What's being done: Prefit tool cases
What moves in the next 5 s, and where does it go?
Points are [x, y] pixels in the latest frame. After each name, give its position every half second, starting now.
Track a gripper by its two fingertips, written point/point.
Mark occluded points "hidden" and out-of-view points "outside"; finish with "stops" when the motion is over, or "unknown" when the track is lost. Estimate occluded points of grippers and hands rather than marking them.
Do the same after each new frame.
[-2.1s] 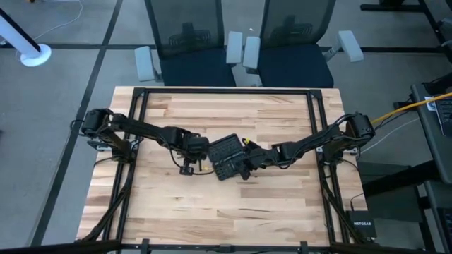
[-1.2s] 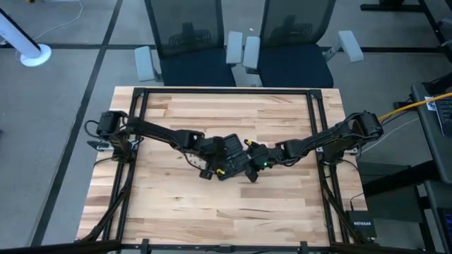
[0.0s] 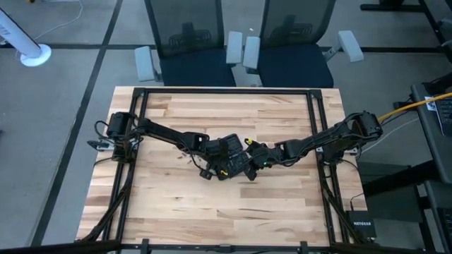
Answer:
robot's left gripper: [225, 163]/[223, 166] [225, 163]/[225, 163] [215, 159]/[215, 159] [193, 158]/[193, 158] [206, 155]/[204, 162] [229, 165]/[226, 170] [224, 162]/[222, 165] [226, 165]/[224, 168] [228, 165]/[226, 168] [230, 168]/[229, 170] [231, 166]/[231, 166]

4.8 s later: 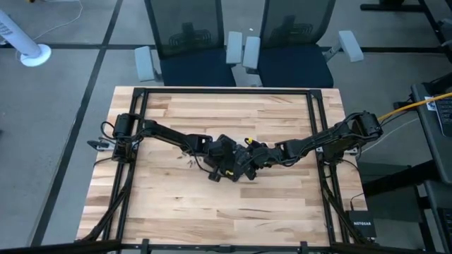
robot's left gripper: [233, 167]/[233, 167] [224, 164]/[224, 164] [192, 155]/[192, 155] [194, 153]/[194, 158] [202, 151]/[202, 157] [202, 151]/[202, 157] [204, 150]/[204, 157] [205, 154]/[204, 160] [206, 161]/[205, 168] stops
robot's right gripper: [243, 163]/[243, 163] [243, 163]/[243, 163] [242, 162]/[242, 162] [246, 149]/[246, 149] [255, 151]/[255, 151] [251, 159]/[251, 159] [251, 158]/[251, 158] [248, 161]/[248, 161] [244, 164]/[244, 164] [250, 161]/[250, 161] [248, 170]/[248, 170]

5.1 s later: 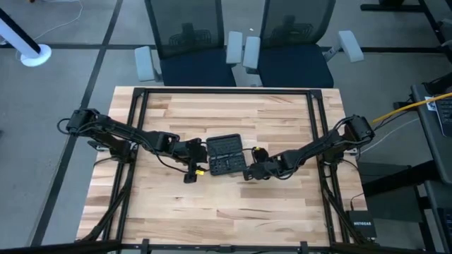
robot's left gripper: [208, 163]/[207, 170] [208, 163]/[207, 170] [208, 163]/[207, 170] [216, 161]/[214, 168] [222, 162]/[220, 167] [218, 160]/[218, 162] [220, 161]/[219, 164] [219, 163]/[219, 166] [218, 165]/[218, 165] [219, 164]/[219, 164] [222, 161]/[222, 161]
robot's right gripper: [248, 170]/[248, 170] [249, 164]/[249, 164] [245, 167]/[245, 167] [258, 161]/[258, 161] [261, 159]/[261, 159] [261, 158]/[261, 158] [260, 158]/[260, 158] [260, 158]/[260, 158] [249, 159]/[249, 159] [232, 164]/[232, 164] [234, 168]/[234, 168]

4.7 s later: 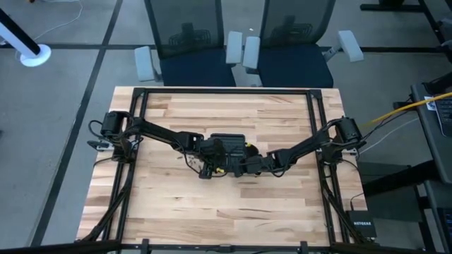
robot's left gripper: [220, 164]/[220, 164] [220, 157]/[220, 157] [222, 160]/[221, 164] [221, 160]/[220, 165] [221, 165]/[221, 165] [214, 157]/[214, 157] [221, 163]/[221, 163] [227, 163]/[227, 163] [228, 162]/[228, 162] [229, 159]/[229, 159] [214, 155]/[214, 155]
robot's right gripper: [233, 166]/[233, 166] [234, 168]/[234, 168] [234, 168]/[234, 168] [234, 168]/[234, 168] [234, 168]/[234, 168] [233, 167]/[233, 167] [234, 166]/[234, 166] [233, 152]/[233, 152] [232, 155]/[232, 155] [232, 159]/[232, 159] [232, 159]/[232, 159]

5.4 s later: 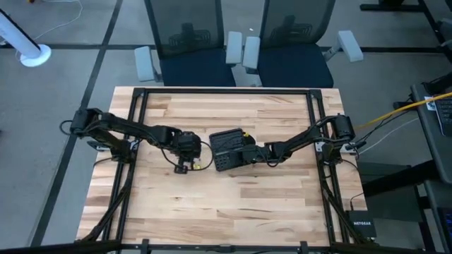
robot's left gripper: [194, 157]/[194, 158] [201, 154]/[200, 160] [224, 160]/[223, 167] [230, 161]/[230, 168] [229, 164]/[228, 170] [230, 166]/[230, 166] [230, 165]/[230, 165] [231, 164]/[231, 164] [212, 159]/[212, 159] [193, 157]/[193, 160] [220, 149]/[219, 157]
robot's right gripper: [231, 159]/[231, 159] [233, 154]/[233, 154] [250, 140]/[250, 140] [256, 140]/[256, 140] [256, 139]/[256, 139] [254, 145]/[254, 145] [237, 159]/[237, 159] [239, 160]/[239, 160] [239, 161]/[239, 161] [238, 160]/[238, 160] [240, 154]/[240, 154]

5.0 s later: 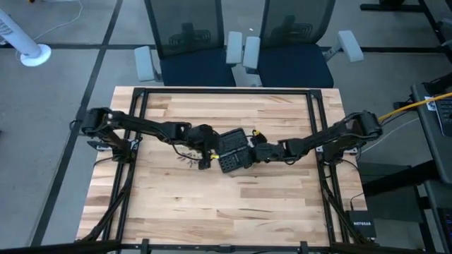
robot's left gripper: [220, 149]/[219, 157] [232, 156]/[231, 163] [214, 159]/[214, 163] [211, 164]/[210, 168] [214, 151]/[212, 155] [218, 157]/[217, 161] [219, 162]/[218, 165] [223, 165]/[221, 168] [222, 164]/[220, 167] [221, 163]/[221, 163] [220, 161]/[220, 161]
robot's right gripper: [240, 154]/[240, 154] [258, 151]/[258, 151] [254, 154]/[254, 154] [244, 159]/[244, 159] [231, 159]/[231, 159] stops

